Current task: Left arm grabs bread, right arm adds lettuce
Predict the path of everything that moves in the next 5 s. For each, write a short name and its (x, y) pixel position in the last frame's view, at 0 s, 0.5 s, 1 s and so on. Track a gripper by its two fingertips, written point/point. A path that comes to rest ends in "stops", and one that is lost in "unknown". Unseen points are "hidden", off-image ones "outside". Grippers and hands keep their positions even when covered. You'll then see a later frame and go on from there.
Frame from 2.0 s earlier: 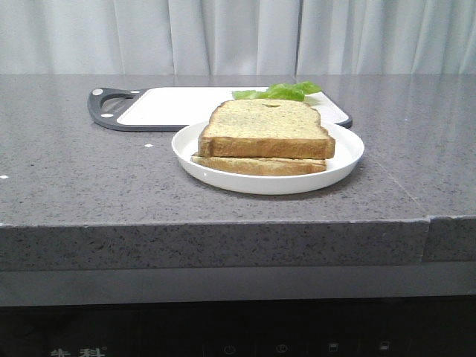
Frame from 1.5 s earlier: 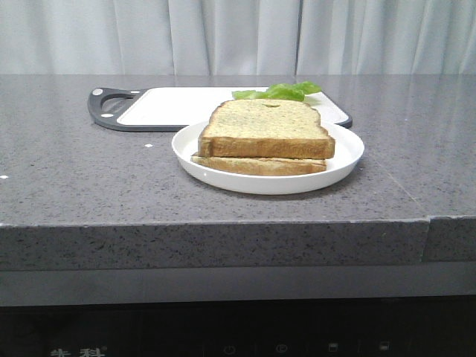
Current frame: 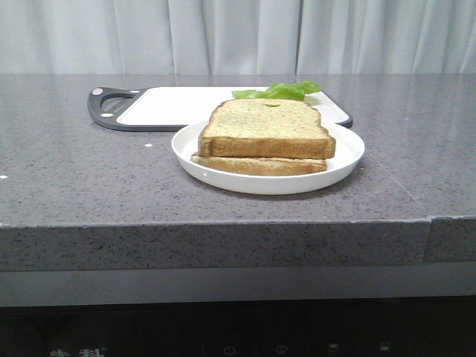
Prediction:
slice of toasted bread: (266, 129) (266, 129) (266, 129) (266, 129) (250, 83) (234, 38) (222, 3) hidden hidden hidden hidden
green lettuce leaf: (277, 97) (277, 97) (277, 97) (277, 97) (277, 97) (277, 97) (277, 97) (277, 97) (277, 97) (273, 86) (281, 19)
right gripper: outside outside outside outside outside outside outside outside (283, 100)/(309, 83) (290, 89)/(301, 84) outside

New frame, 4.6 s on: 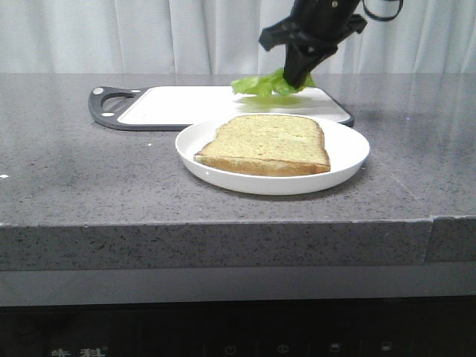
slice of toasted bread: hidden hidden hidden hidden (54, 15) (134, 31) (237, 71) (278, 93) (270, 102) stops
green lettuce leaf: (272, 84) (283, 3) (272, 92) (269, 106) (267, 120) (265, 126) (264, 128) stops
left gripper: outside outside outside outside outside outside (232, 80)/(246, 64) (219, 71)/(241, 47) (196, 56)/(230, 17) outside outside
right gripper: (292, 87)/(299, 84) outside (306, 101)/(315, 99) outside outside outside outside outside outside outside outside

